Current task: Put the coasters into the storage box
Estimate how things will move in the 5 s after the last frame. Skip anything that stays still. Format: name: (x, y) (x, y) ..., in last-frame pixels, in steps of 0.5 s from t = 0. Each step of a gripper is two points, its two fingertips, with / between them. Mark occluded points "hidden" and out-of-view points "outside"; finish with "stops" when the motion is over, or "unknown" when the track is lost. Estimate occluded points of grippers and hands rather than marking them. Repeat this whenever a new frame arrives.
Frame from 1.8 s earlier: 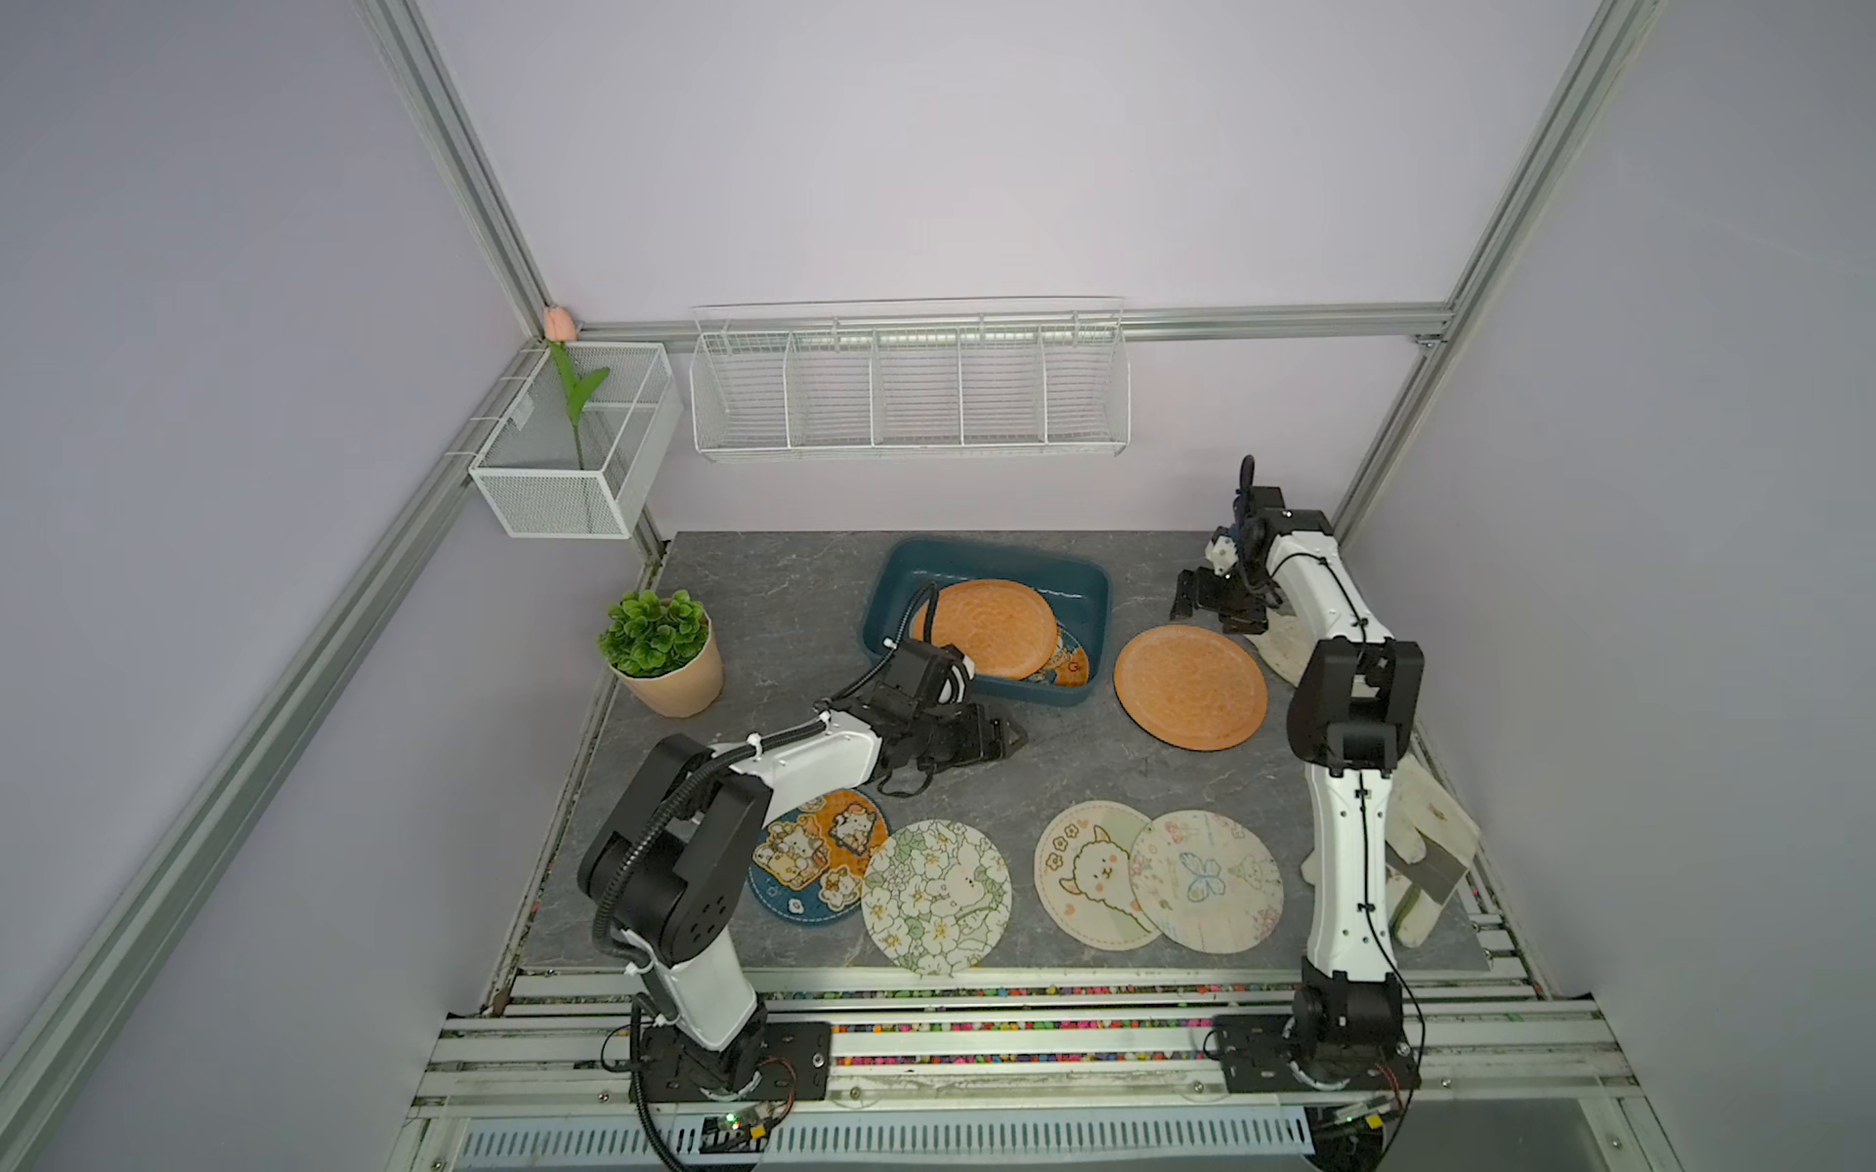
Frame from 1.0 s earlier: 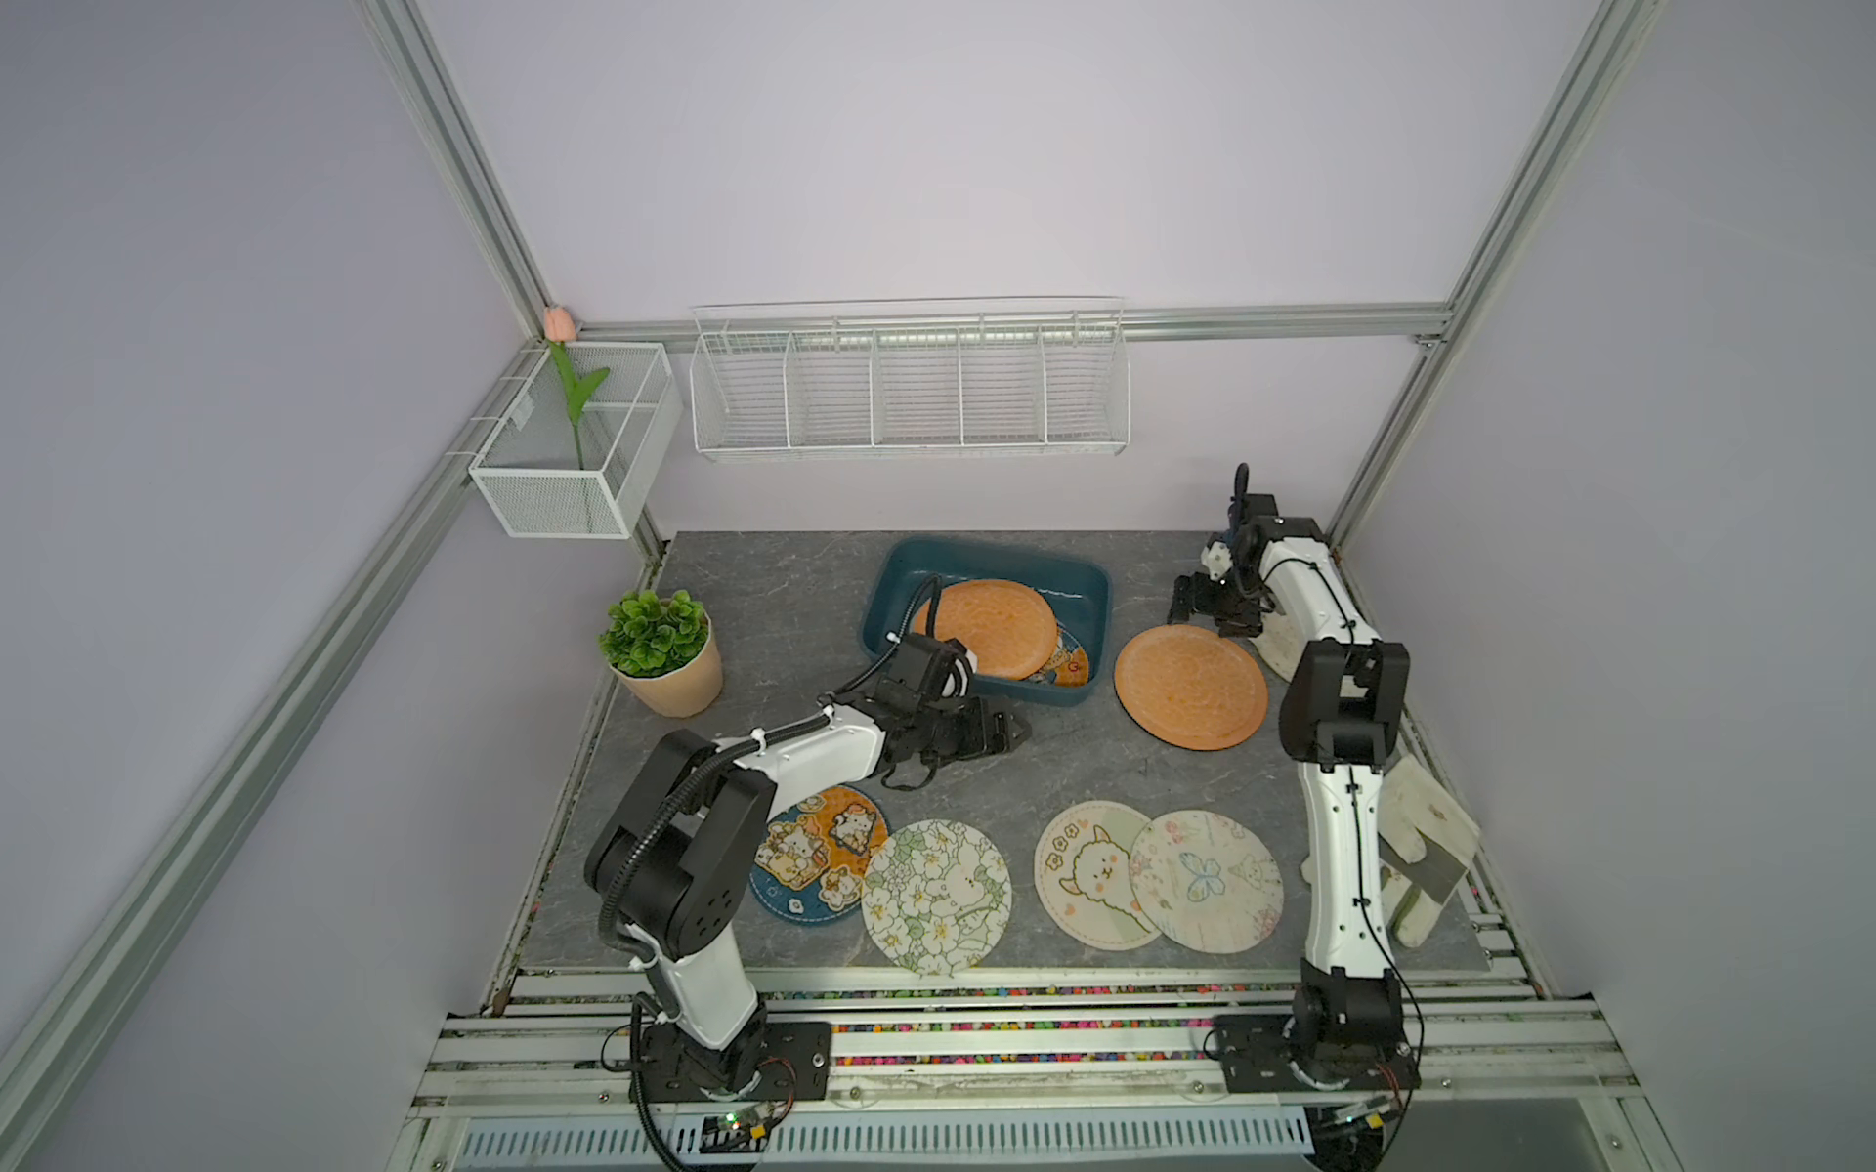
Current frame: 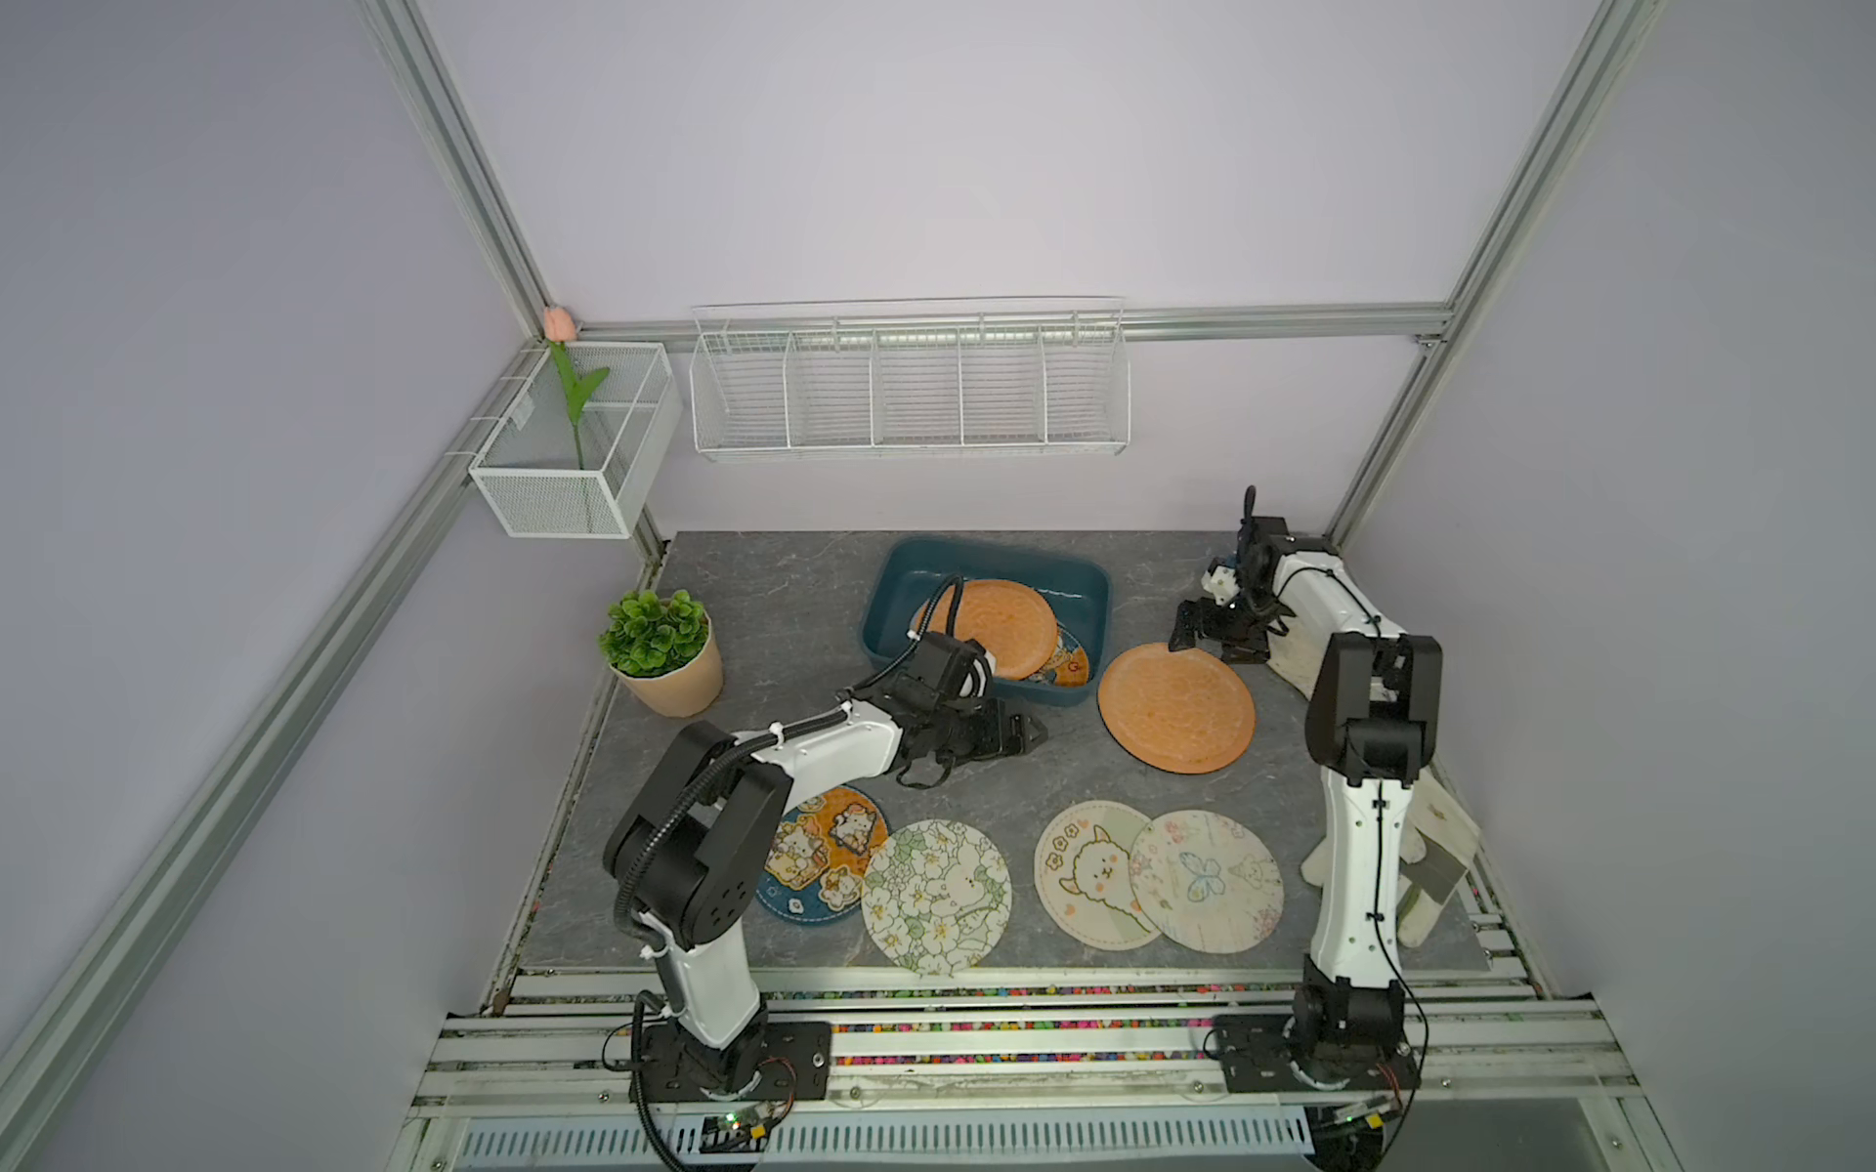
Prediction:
plain orange coaster: (1176, 706) (1161, 727) (1155, 739) (1155, 741) (1155, 741) (1155, 741) (1153, 732) (1152, 737) (1156, 733) (1170, 692) (1107, 627)
robot's left gripper: (994, 747)/(1046, 736) (1015, 742)/(1068, 735) (1043, 746)/(1092, 738) (1067, 759)/(1106, 747) (1078, 753)/(1114, 740) (1080, 754)/(1115, 742) (1081, 753)/(1116, 742) (1082, 753)/(1117, 741) (1077, 756)/(1118, 743) (1038, 744)/(1080, 727) (987, 750)/(1029, 730)
robot's right gripper: (1171, 650)/(1222, 662) (1166, 680)/(1218, 693) (1169, 708)/(1223, 722) (1178, 708)/(1231, 725) (1177, 727)/(1234, 746) (1175, 727)/(1228, 746) (1167, 731)/(1217, 747) (1175, 737)/(1204, 747) (1179, 736)/(1190, 740) (1203, 701)/(1214, 705) (1142, 628)/(1152, 633)

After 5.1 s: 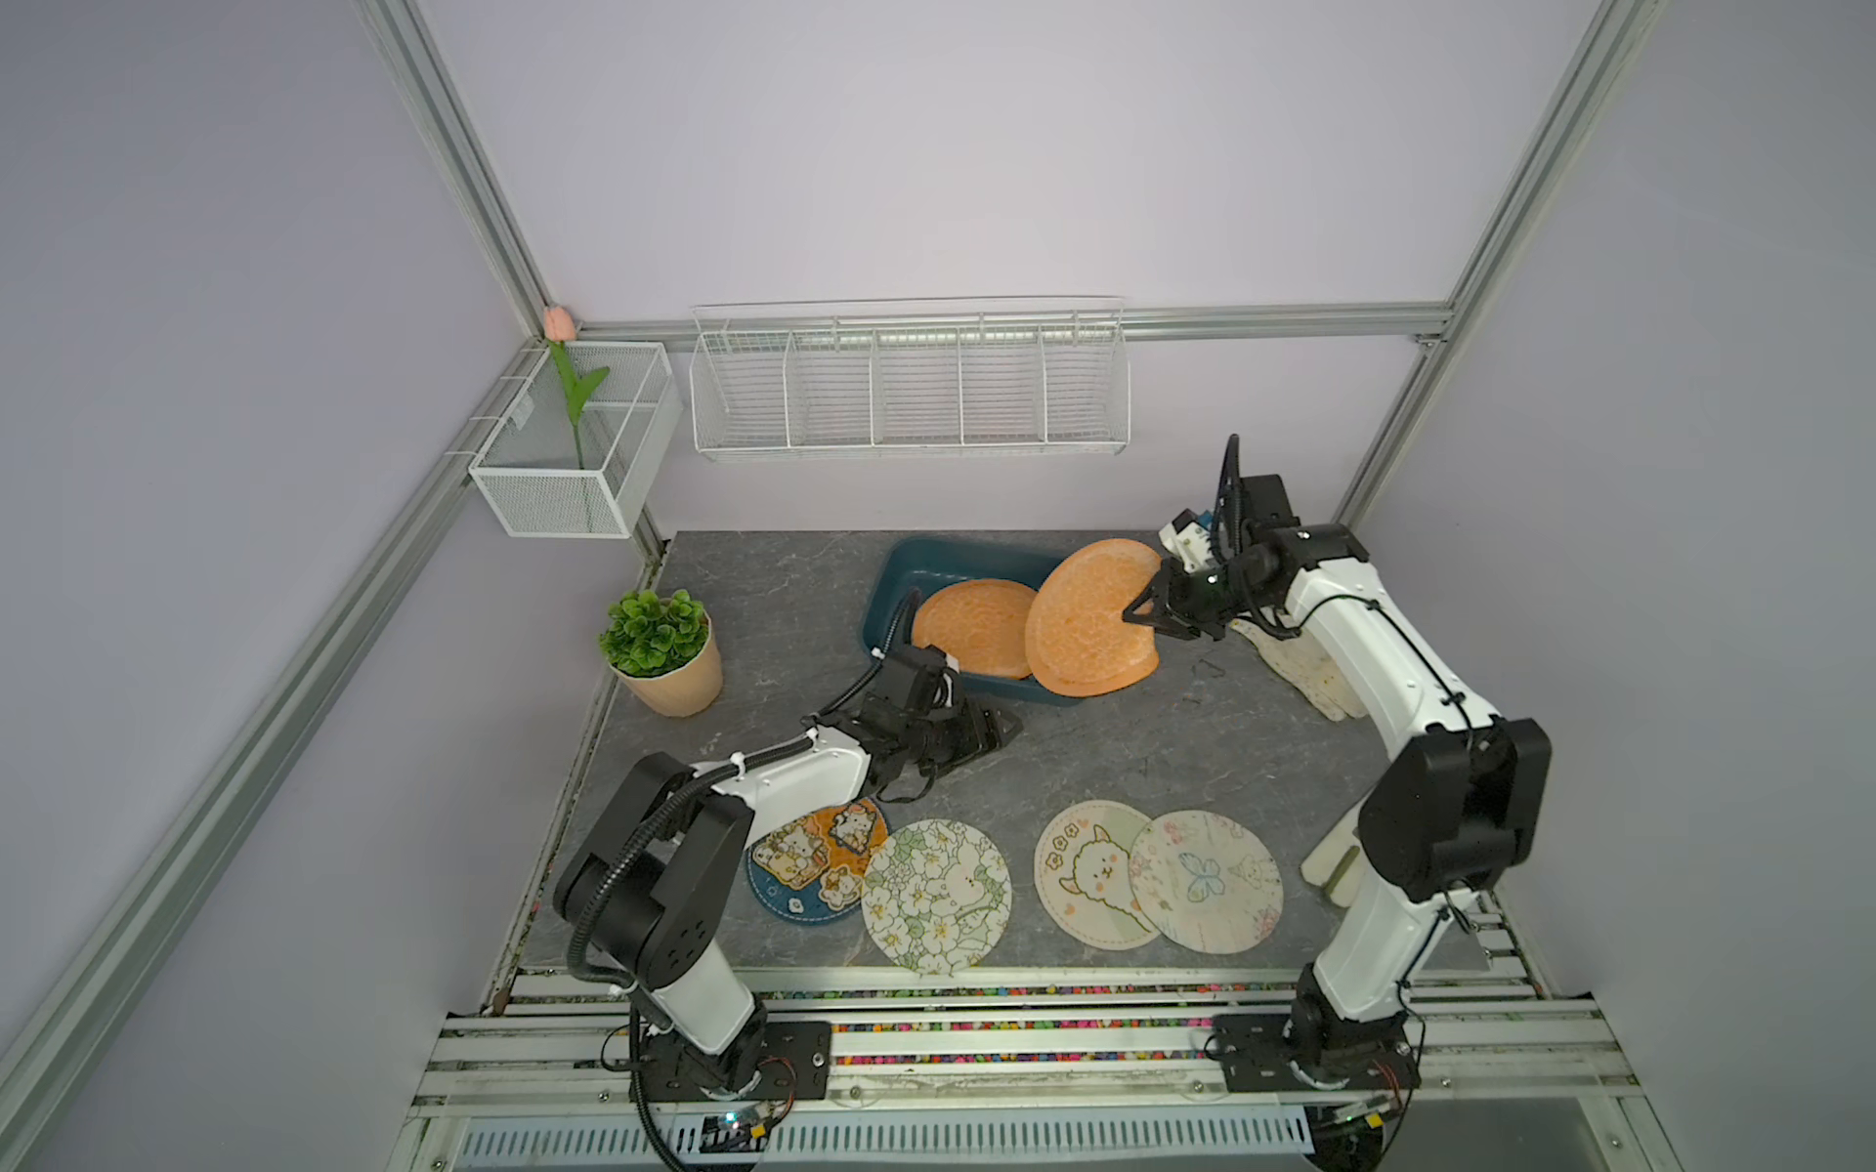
plain orange coaster: (1093, 618) (997, 601) (988, 621) (976, 621) stops
robot's left gripper: (979, 748)/(1021, 727) (943, 754)/(985, 730) (938, 753)/(981, 729) (931, 757)/(976, 732) (921, 766)/(968, 742) (867, 819)/(927, 795) (840, 883)/(901, 853) (850, 915)/(910, 885) (858, 923)/(914, 894) stops
robot's right gripper: (1125, 618)/(1135, 624) (1019, 598)/(1029, 602) (1021, 629)/(1045, 637) (1017, 639)/(1067, 650) (1021, 652)/(1078, 664) (995, 745)/(1056, 749) (959, 820)/(1020, 814) (953, 836)/(1014, 827) (955, 855)/(1017, 845) (953, 873)/(1014, 860) (956, 880)/(1008, 865)

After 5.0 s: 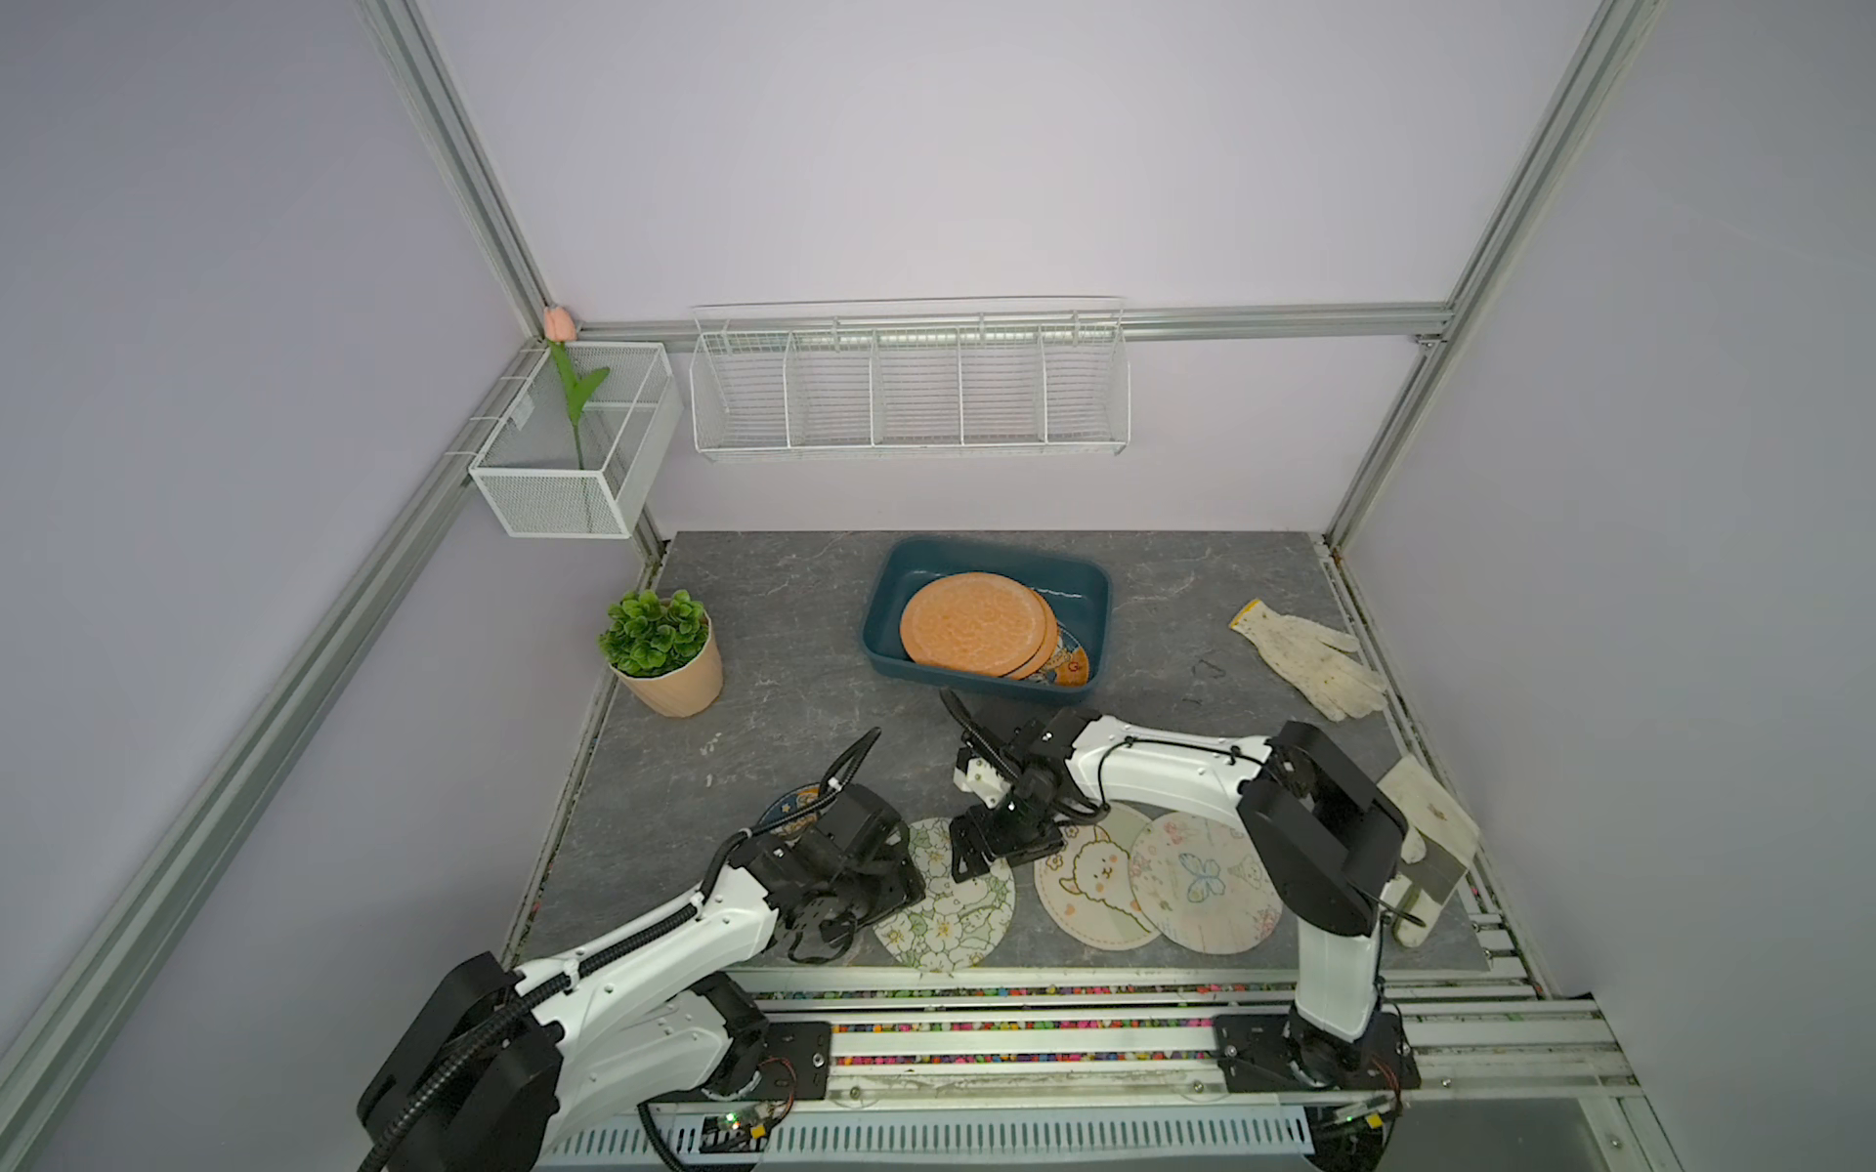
green floral coaster: (941, 894) (942, 892) (963, 860) (991, 715) (993, 679) (995, 643) (997, 621) stops
blue and orange cartoon coaster: (818, 853) (818, 853) (818, 853) (818, 853) (818, 853) (818, 853) (818, 853) (818, 853) (818, 853) (862, 838) (925, 823)
robot's left gripper: (869, 914)/(921, 884) (870, 912)/(923, 882) (866, 891)/(923, 857) (856, 831)/(913, 795) (830, 808)/(886, 769) (814, 810)/(870, 770) (781, 819)/(838, 775) (731, 870)/(786, 817) (740, 880)/(792, 827) (792, 859)/(844, 812) (871, 823)/(926, 791)
robot's right gripper: (956, 880)/(1008, 865) (978, 878)/(987, 875) (997, 844)/(1000, 844) (996, 710)/(999, 710) (984, 604)/(987, 605) (1001, 597)/(1004, 598) (1014, 623)/(1068, 636) (1014, 624)/(1067, 631) (1012, 630)/(1064, 635) (1012, 637)/(1063, 642) (1019, 661)/(1070, 667)

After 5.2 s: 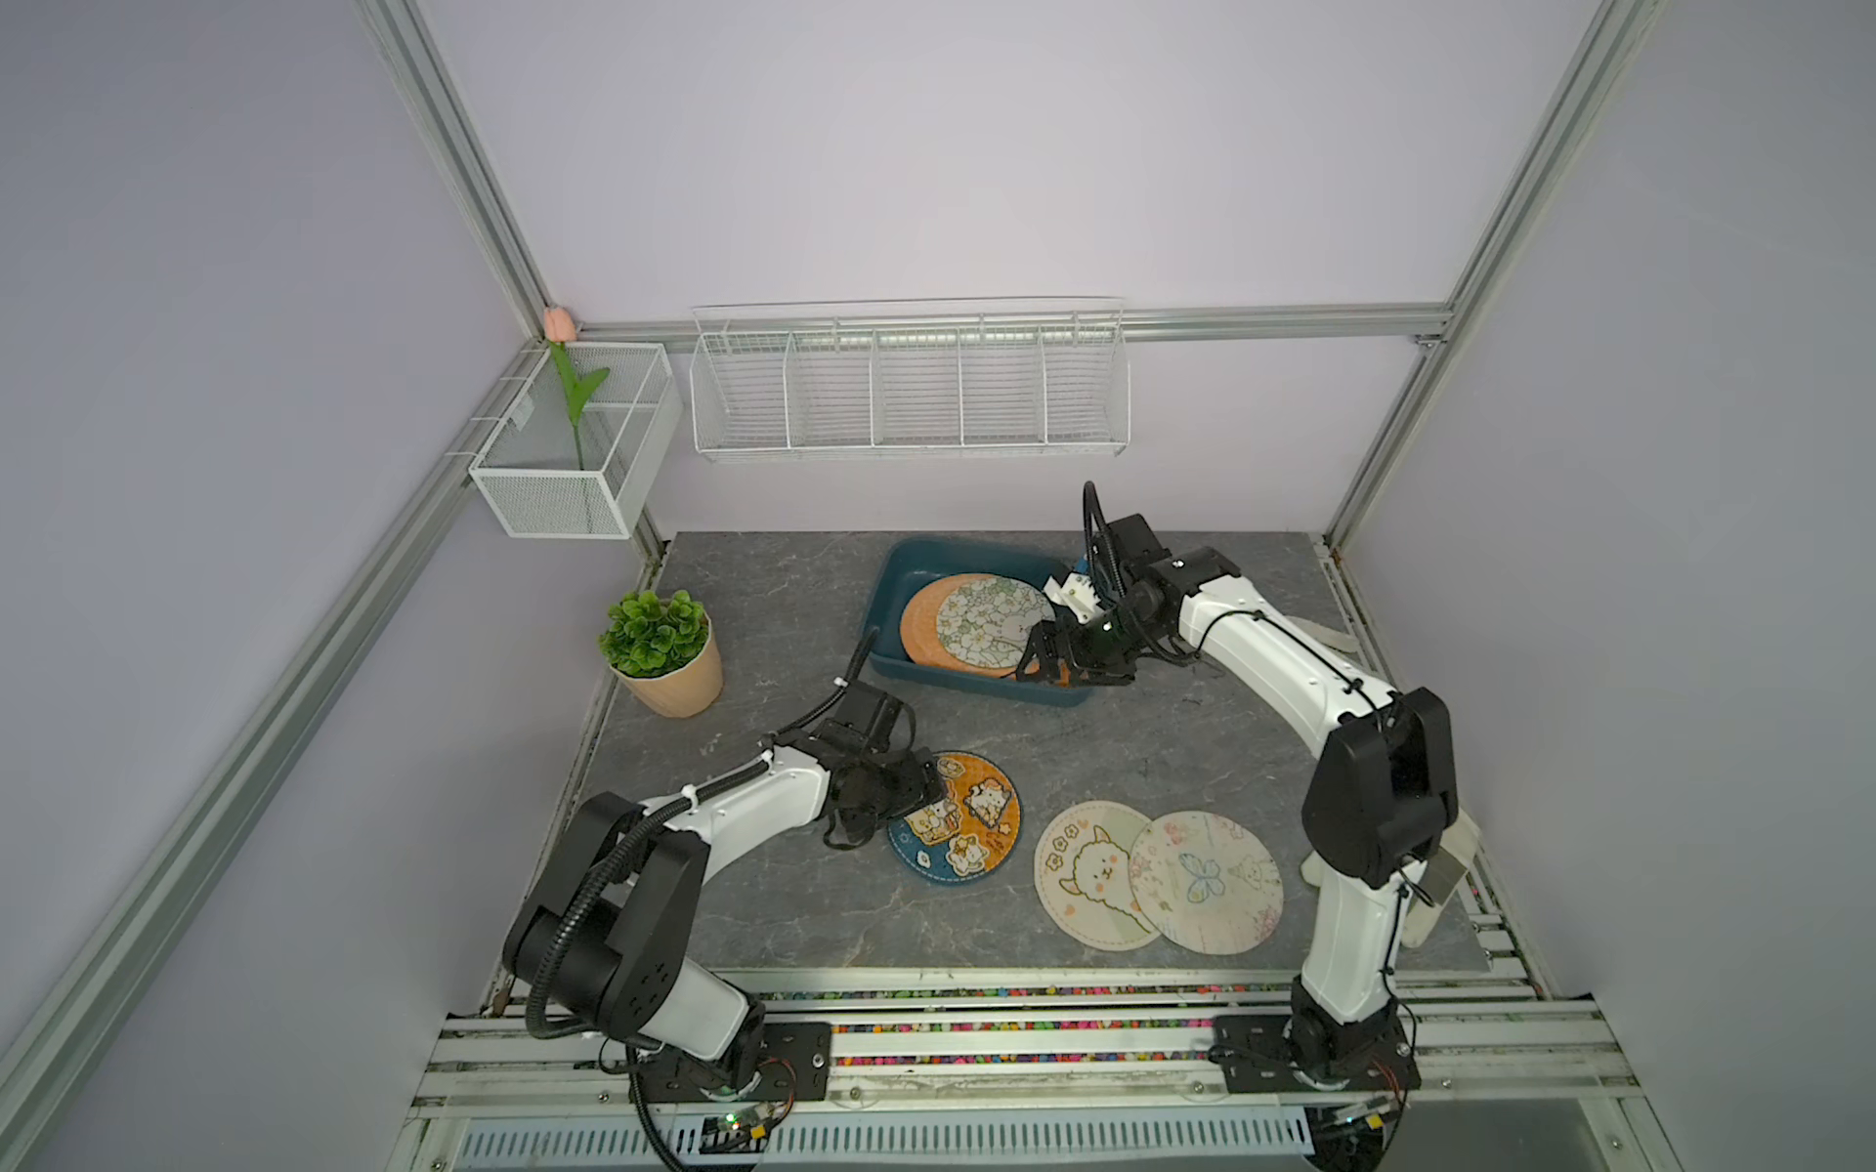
blue and orange cartoon coaster: (953, 817) (953, 817) (953, 817) (953, 817) (953, 817) (953, 817) (964, 762) (970, 671) (964, 599) (992, 601) (1009, 624)
robot's right gripper: (1018, 677)/(1069, 682) (996, 773)/(1055, 772) (984, 804)/(1038, 799) (986, 805)/(1029, 800) (987, 807)/(1020, 803) (998, 808)/(1002, 808) (988, 772)/(990, 771) (977, 635)/(980, 635) (970, 594)/(972, 594) (1018, 588)/(1021, 589) (1031, 630)/(1080, 641)

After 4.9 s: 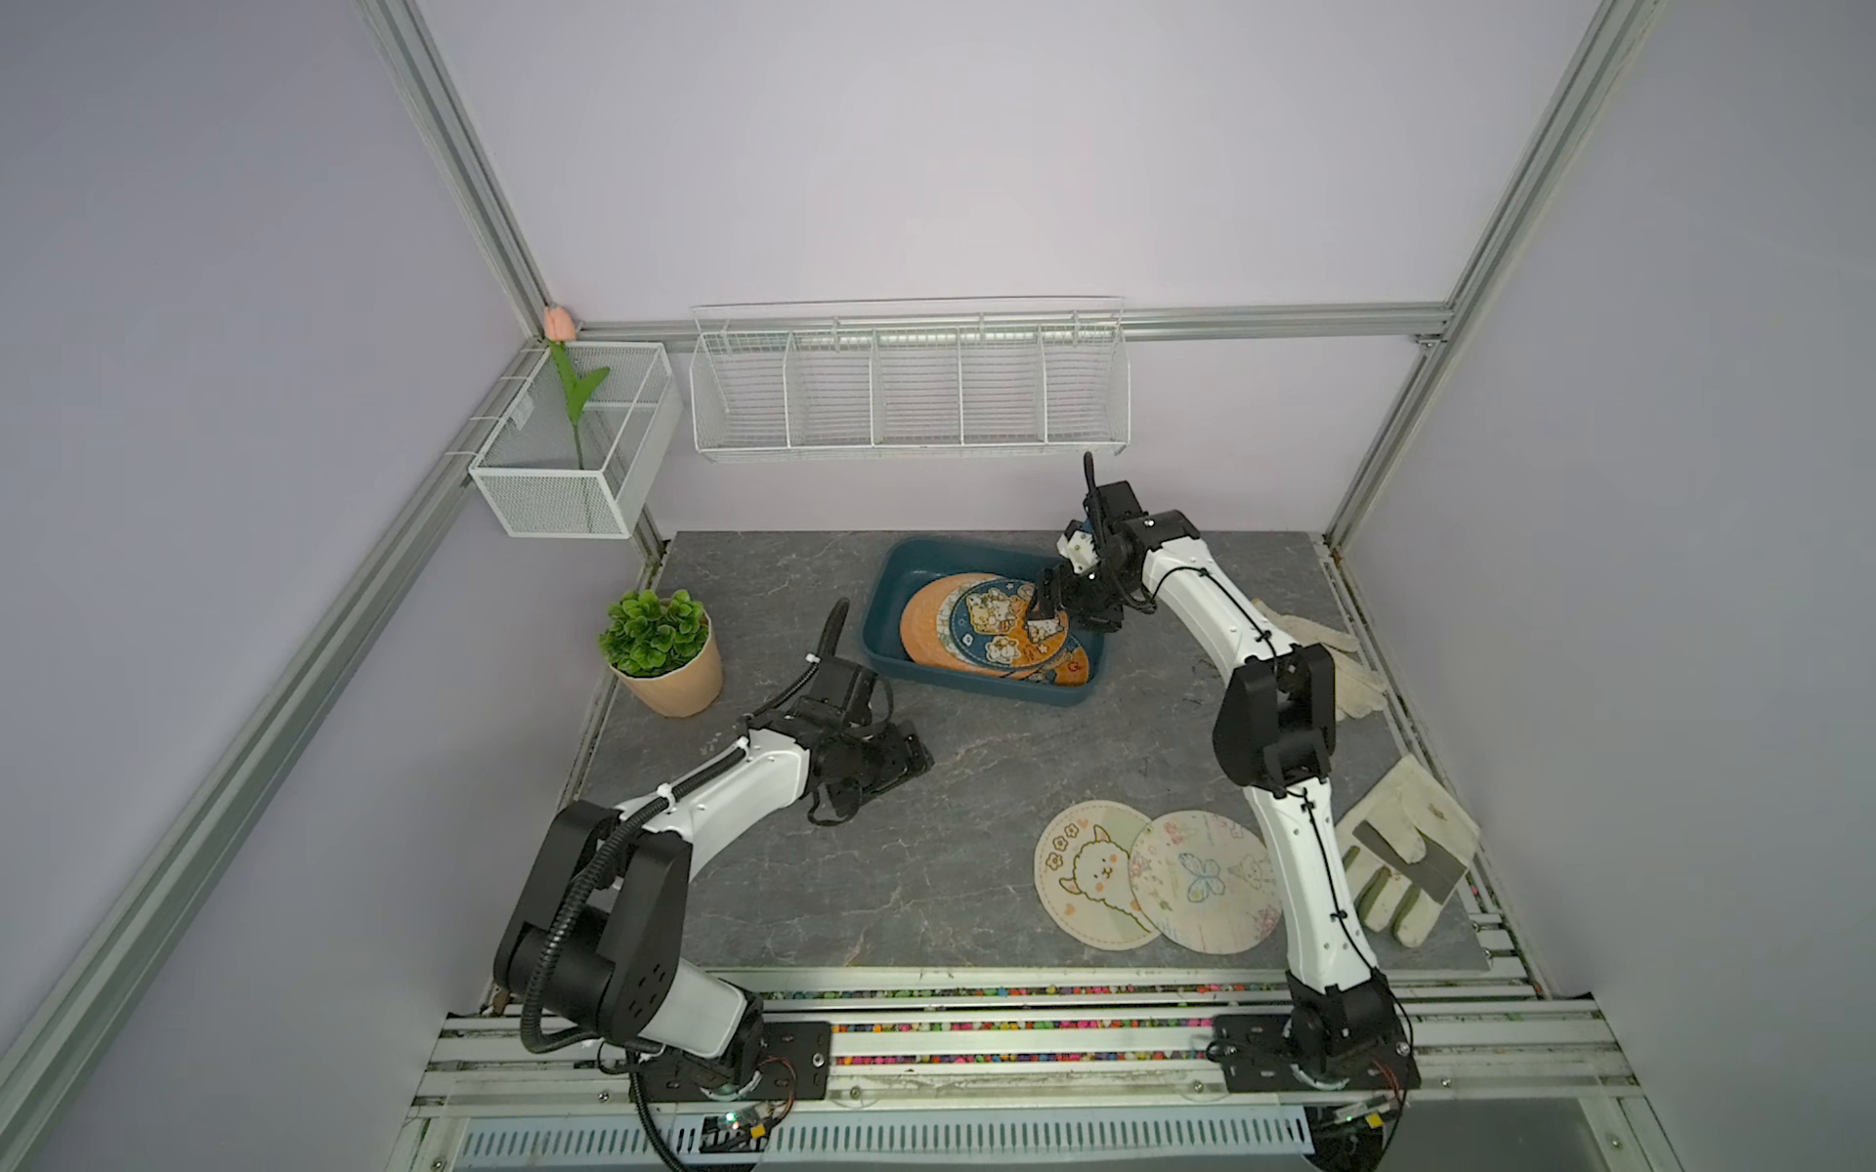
cream bunny coaster: (1108, 873) (1108, 873) (1108, 873) (1108, 873) (1108, 873) (1108, 873) (1107, 873) (1104, 866) (1099, 844) stops
robot's left gripper: (877, 791)/(930, 762) (881, 793)/(936, 766) (897, 789)/(952, 766) (904, 787)/(959, 767) (907, 785)/(962, 766) (908, 790)/(964, 772) (909, 788)/(966, 770) (906, 792)/(964, 774) (904, 789)/(962, 771) (908, 789)/(966, 771) (916, 801)/(974, 781)
robot's right gripper: (1028, 616)/(1073, 626) (1050, 659)/(1109, 671) (1074, 746)/(1134, 758) (1083, 844)/(1147, 855) (1095, 904)/(1162, 919) (1090, 926)/(1158, 943) (1086, 927)/(1155, 940) (1080, 931)/(1150, 935) (1053, 908)/(1121, 907) (1012, 846)/(1074, 843) (1103, 780)/(1167, 784)

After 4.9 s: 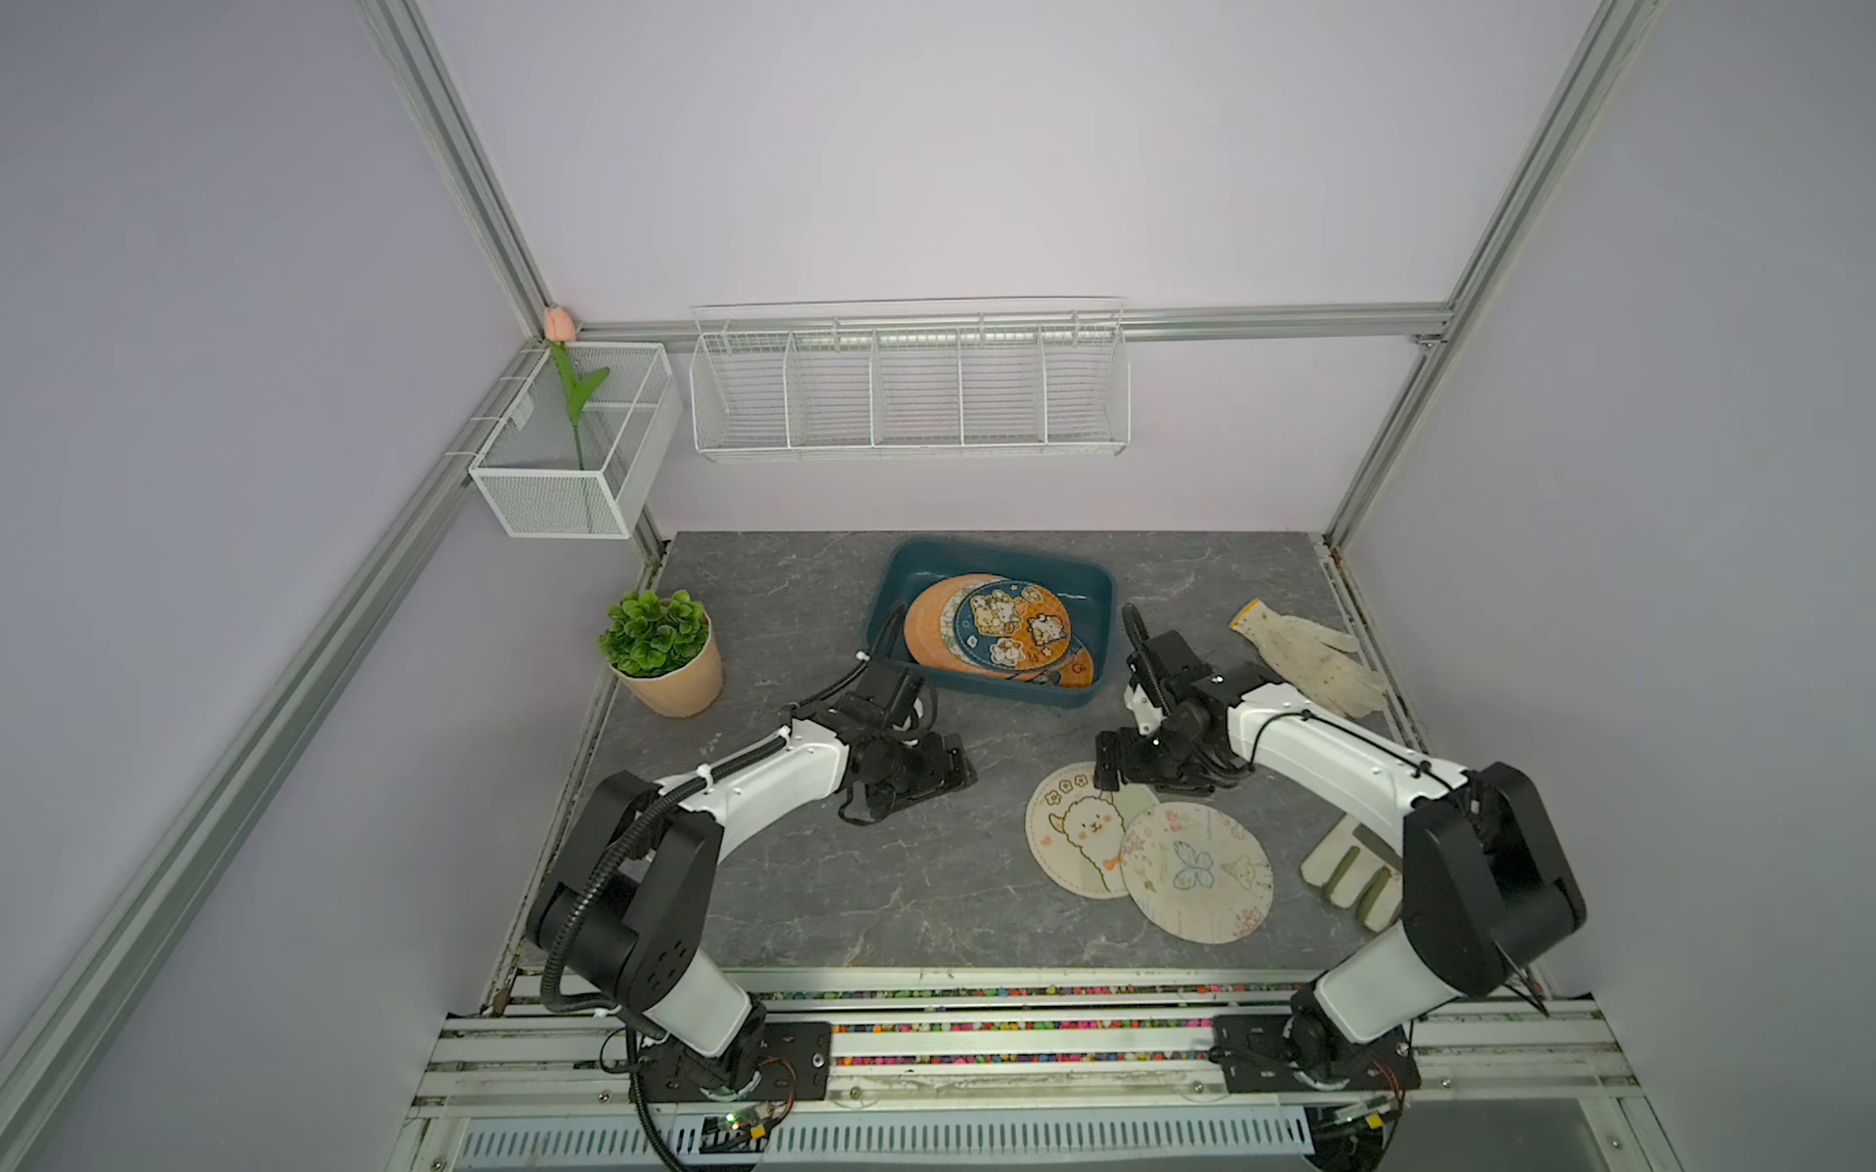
cream bunny coaster: (1096, 829) (1093, 833) (1078, 852) (1063, 870) (1061, 870) (1060, 869) (1038, 848) (1005, 823) stops
robot's right gripper: (1095, 784)/(1160, 788) (1102, 792)/(1162, 800) (1068, 798)/(1127, 805) (1034, 799)/(1094, 805) (1069, 891)/(1134, 898) (1065, 919)/(1132, 929) (1034, 879)/(1100, 888) (1022, 831)/(1083, 838) (1012, 812)/(1074, 817) (1011, 813)/(1065, 818) (1026, 819)/(1042, 821)

